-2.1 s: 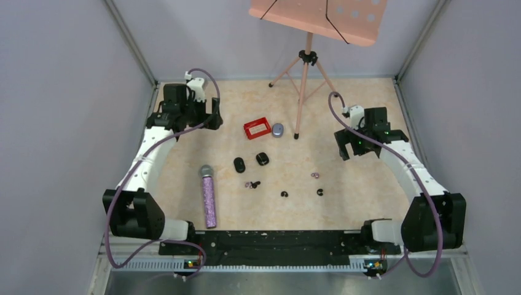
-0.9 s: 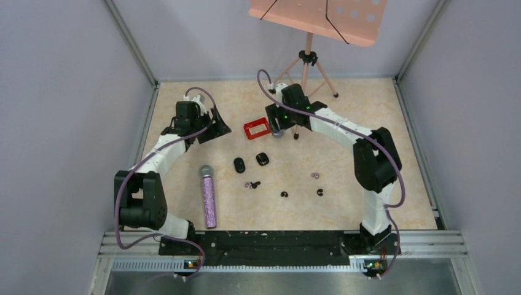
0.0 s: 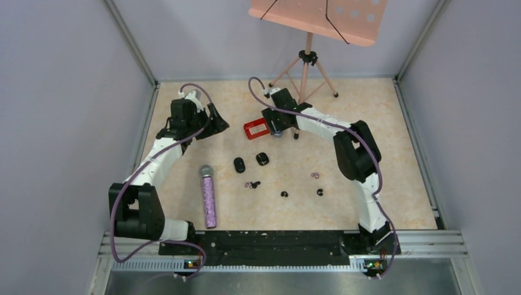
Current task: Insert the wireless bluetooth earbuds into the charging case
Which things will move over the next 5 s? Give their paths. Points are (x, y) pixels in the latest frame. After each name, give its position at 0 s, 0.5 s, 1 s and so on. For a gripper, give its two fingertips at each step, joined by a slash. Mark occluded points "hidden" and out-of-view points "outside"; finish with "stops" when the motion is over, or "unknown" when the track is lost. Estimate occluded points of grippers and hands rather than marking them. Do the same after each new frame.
lavender charging case: (278, 130) (278, 130) (277, 138) (272, 138) (270, 142) (270, 143) (272, 137) (274, 125) (275, 120) (275, 118) (277, 114)
robot's left gripper: (213, 131)/(228, 125) (211, 131)/(226, 125) (216, 127)/(232, 126) (248, 128)/(251, 150) (264, 135)/(261, 151) (270, 142)/(267, 149) (269, 138)/(267, 144) (270, 105)/(271, 115) (272, 117)/(274, 126) (275, 115)/(277, 124) (269, 113)/(274, 128)
robot's right gripper: (271, 130)/(285, 124) (274, 135)/(284, 130) (277, 144)/(284, 138) (274, 144)/(275, 134) (275, 150)/(273, 139) (275, 153)/(272, 141) (277, 148)/(276, 129) (283, 112)/(286, 97) (279, 120)/(280, 108) (279, 123)/(279, 115) (281, 117)/(282, 111)

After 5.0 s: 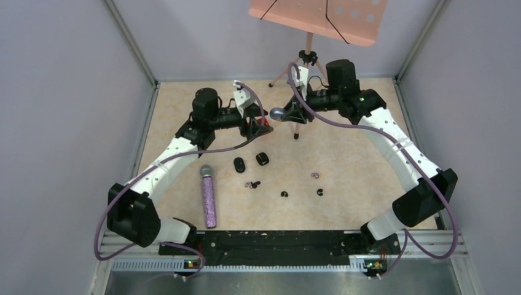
lavender charging case: (277, 114) (274, 117) (275, 113) (276, 107) (277, 108) (267, 103) (256, 104) (251, 105) (247, 103) stops
robot's left gripper: (268, 114)/(274, 128) (276, 117)/(278, 128) (278, 119)/(279, 125) (279, 110)/(280, 117) (279, 115)/(279, 121) (271, 110)/(273, 114) (255, 114)/(257, 117) (251, 112)/(254, 115) (247, 111)/(250, 114) stops
robot's right gripper: (281, 117)/(282, 111) (279, 120)/(280, 114) (280, 120)/(281, 114) (280, 108)/(282, 103) (283, 95)/(286, 89) (309, 115)/(314, 110) (322, 164)/(323, 163) (315, 167)/(317, 165) (315, 171)/(318, 169) (317, 175)/(319, 174) (319, 183)/(320, 183)

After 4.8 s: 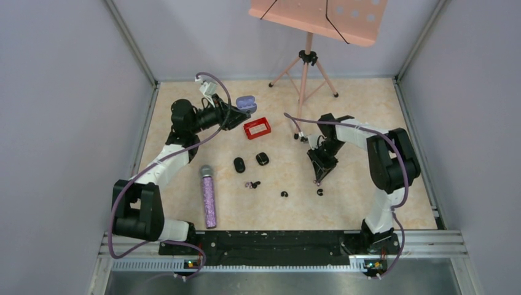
purple earbud: (317, 183) (316, 172) (315, 162) (314, 153) (314, 153) (315, 153) (318, 154) (321, 156) stops
robot's right gripper: (318, 180)/(320, 179) (318, 179)/(319, 179) (307, 145)/(307, 145) (316, 147)/(317, 145) (312, 149)/(314, 148) (314, 152)/(316, 150) (315, 154)/(317, 152) (318, 147)/(320, 145) (327, 161)/(327, 159) stops

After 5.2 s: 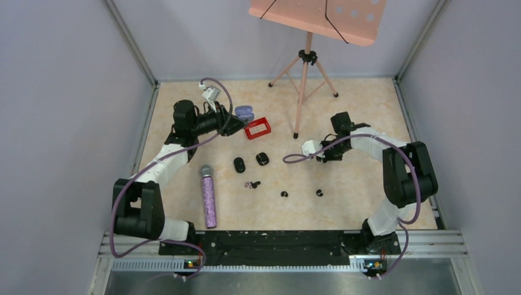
lavender charging case: (244, 113) (243, 113) (245, 116) (255, 123) (269, 132) (274, 130) (276, 128) (277, 128) (267, 129) (247, 126) (233, 123)
purple earbud: (320, 158) (318, 155) hidden hidden (278, 126) (275, 128) (273, 127) (278, 160) (284, 186) stops
robot's left gripper: (244, 121)/(247, 123) (243, 120)/(247, 122) (244, 122)/(247, 125) (254, 134)/(255, 139) (267, 136)/(267, 142) (273, 132)/(272, 139) (275, 131)/(274, 138) (275, 131)/(274, 138) (267, 131)/(268, 137) (247, 132)/(251, 135) (230, 130)/(235, 131)
robot's right gripper: (324, 160)/(324, 158) (323, 156)/(322, 155) (317, 148)/(317, 148) (296, 121)/(296, 120) (277, 128)/(277, 128) (274, 129)/(274, 129) (273, 128)/(273, 128) (271, 127)/(271, 127) (280, 127)/(279, 124) (295, 159)/(295, 156) (284, 173)/(283, 170)

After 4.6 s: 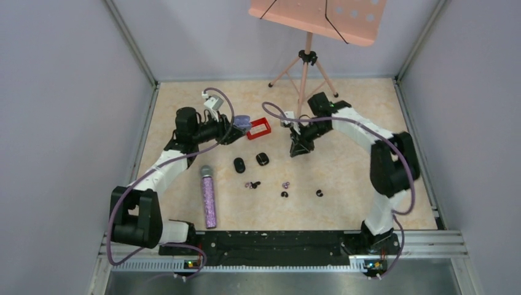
lavender charging case: (242, 124) (230, 122) (230, 122) (230, 122) (230, 123) (231, 122) (238, 120) (256, 110) (266, 105) stops
purple earbud: (286, 185) (286, 185) (286, 187) (287, 189) (290, 191) (291, 191) (285, 163) (277, 128) (270, 107) hidden (269, 103)
robot's left gripper: (242, 130)/(246, 133) (228, 129)/(233, 131) (229, 129)/(233, 131) (229, 129)/(233, 131) (229, 131)/(234, 133) (230, 130)/(235, 131) (239, 128)/(243, 130) (262, 116)/(267, 119) (267, 113)/(271, 116) stops
robot's right gripper: (290, 156)/(290, 153) (285, 176)/(283, 173) (284, 179)/(282, 176) (285, 187)/(284, 184) (287, 189)/(287, 188) (289, 189)/(289, 189) (281, 151)/(281, 150) (274, 108)/(274, 108) (270, 98)/(270, 97) (266, 99)/(266, 98) (266, 100)/(266, 100)

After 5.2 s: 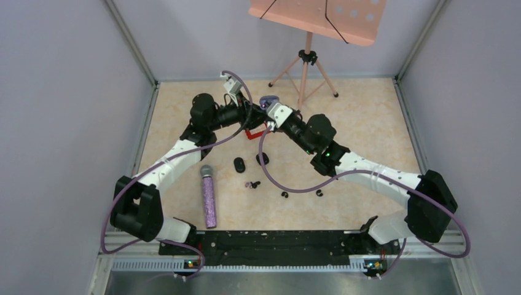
lavender charging case: (269, 103) (268, 106) (262, 108) (230, 103) (213, 103) (208, 103) (206, 103) (205, 103) (208, 104) (205, 109) (192, 112)
purple earbud: (269, 103) hidden (265, 110) (233, 104) (216, 104) (211, 105) (210, 105) (208, 105) (211, 105) (208, 111) (195, 113)
purple earbud: (248, 185) (248, 185) (248, 185) (248, 185) (248, 185) (248, 185) (245, 185) (241, 185) (222, 218) (222, 218) hidden
robot's left gripper: (269, 112)/(273, 116) (268, 114)/(272, 118) (264, 116)/(268, 120) (229, 110)/(235, 111) (211, 111)/(217, 111) (208, 113)/(214, 112) (207, 113)/(213, 112) (205, 112)/(212, 112) (207, 113)/(214, 112) (205, 118)/(211, 117) (193, 121)/(200, 120)
robot's right gripper: (266, 101)/(266, 101) (264, 108)/(265, 106) (274, 109)/(280, 100) (264, 144)/(265, 141) (248, 176)/(248, 174) (245, 189)/(246, 182) (247, 187)/(247, 182) (243, 184)/(244, 182) (246, 170)/(246, 169) (233, 204)/(233, 204) (230, 226)/(229, 224)

